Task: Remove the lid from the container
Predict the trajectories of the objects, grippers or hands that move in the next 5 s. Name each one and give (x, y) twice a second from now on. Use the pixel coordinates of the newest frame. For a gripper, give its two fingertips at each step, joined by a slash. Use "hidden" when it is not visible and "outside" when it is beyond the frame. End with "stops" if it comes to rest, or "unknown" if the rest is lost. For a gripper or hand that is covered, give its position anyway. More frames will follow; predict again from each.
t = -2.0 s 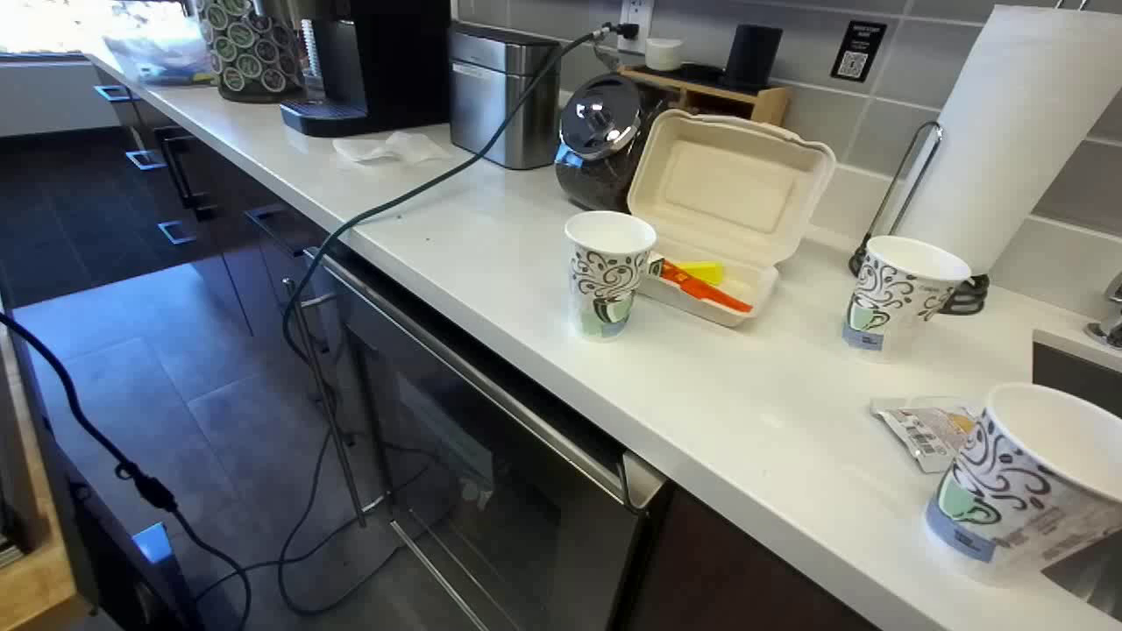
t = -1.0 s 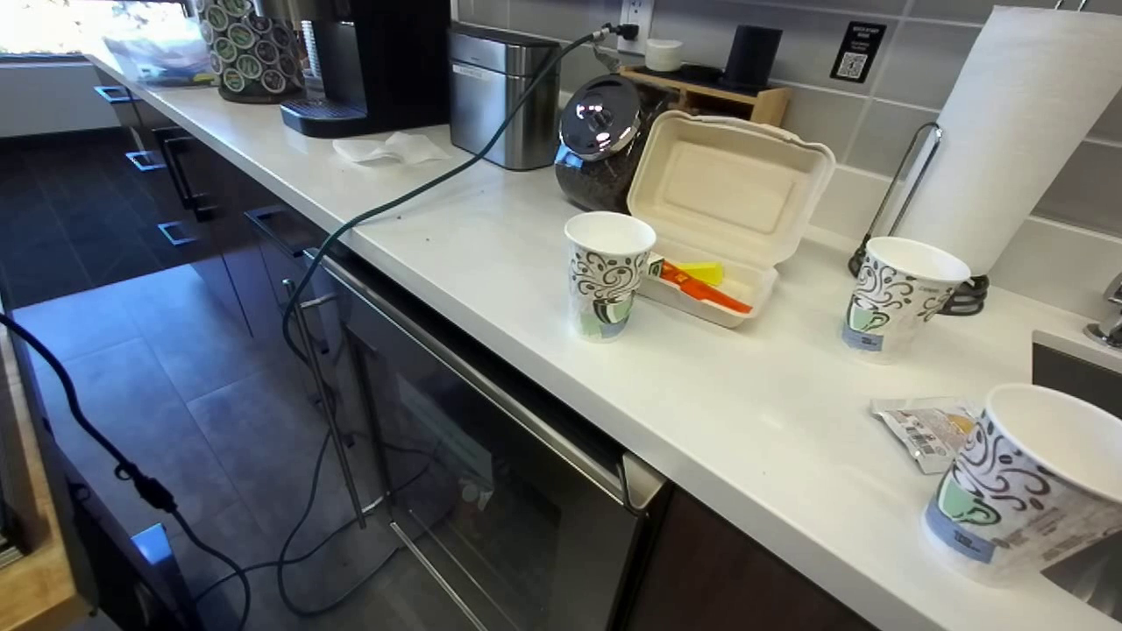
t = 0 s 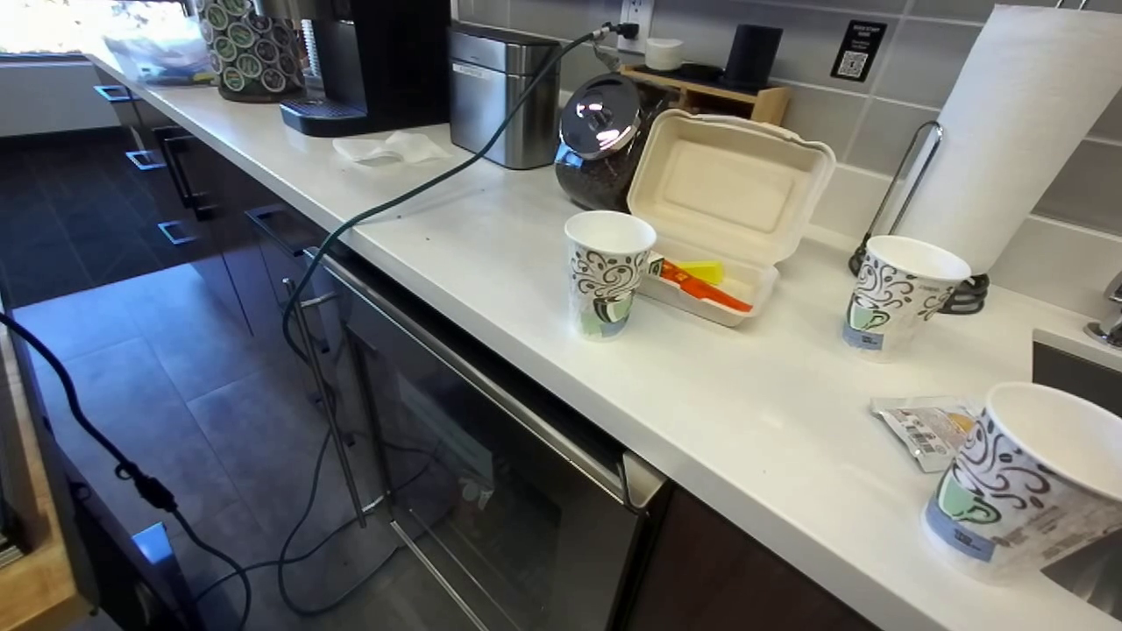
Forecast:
gripper: outside outside outside (561, 0)/outside (575, 84)/(535, 46) (590, 93)/(552, 58) (594, 98)/(556, 63) (607, 111)/(571, 80) (602, 113)/(569, 83) (608, 125)/(580, 98) (602, 120)/(586, 105)

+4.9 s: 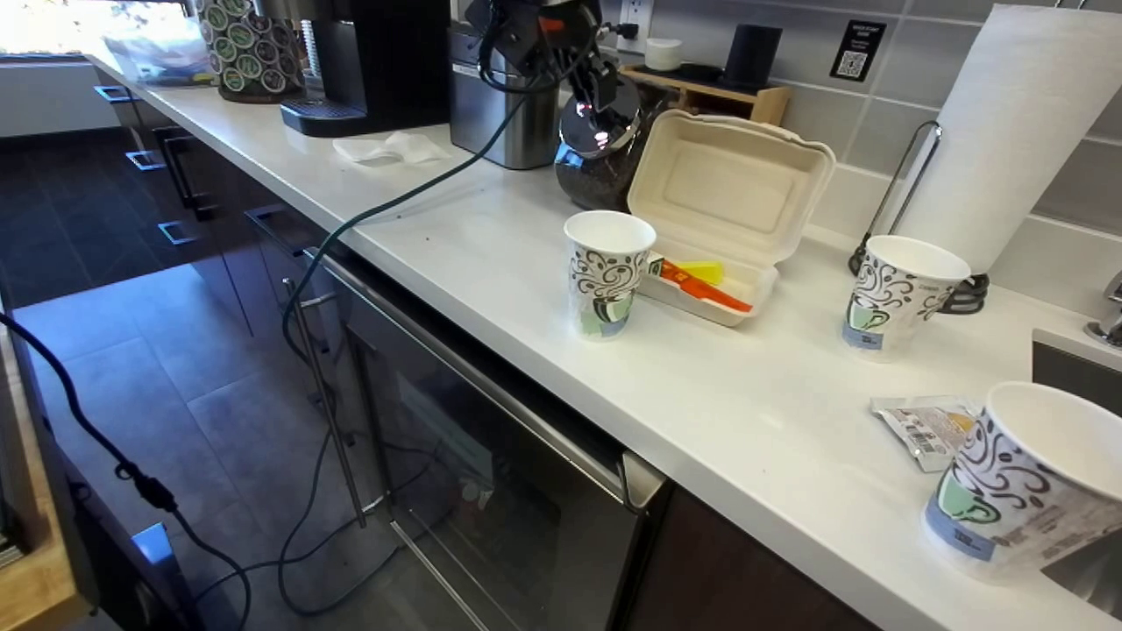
shiny chrome jar lid: (598, 116) (598, 116) (598, 107) (598, 86) (513, 130) (468, 172) (466, 188) (482, 197) (488, 212) (490, 222) (493, 233)
gripper: (602, 120)/(585, 106) (602, 118)/(586, 105) (603, 108)/(587, 95) (602, 84)/(586, 71) (504, 120)/(490, 103) (463, 173)/(454, 158) (470, 187)/(463, 173) (484, 195)/(476, 180) (491, 210)/(483, 196) (491, 223)/(484, 209) (496, 230)/(490, 216)

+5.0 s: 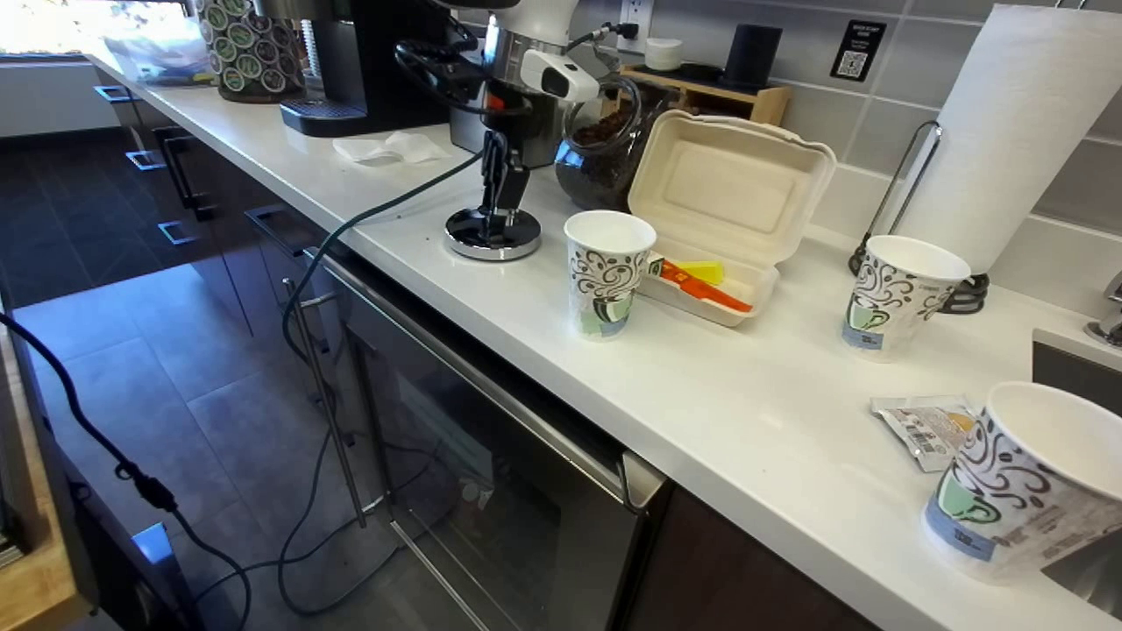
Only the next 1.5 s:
gripper: (496, 230)/(490, 216) (503, 234)/(497, 220) (507, 233)/(497, 212) (508, 213)/(495, 185)

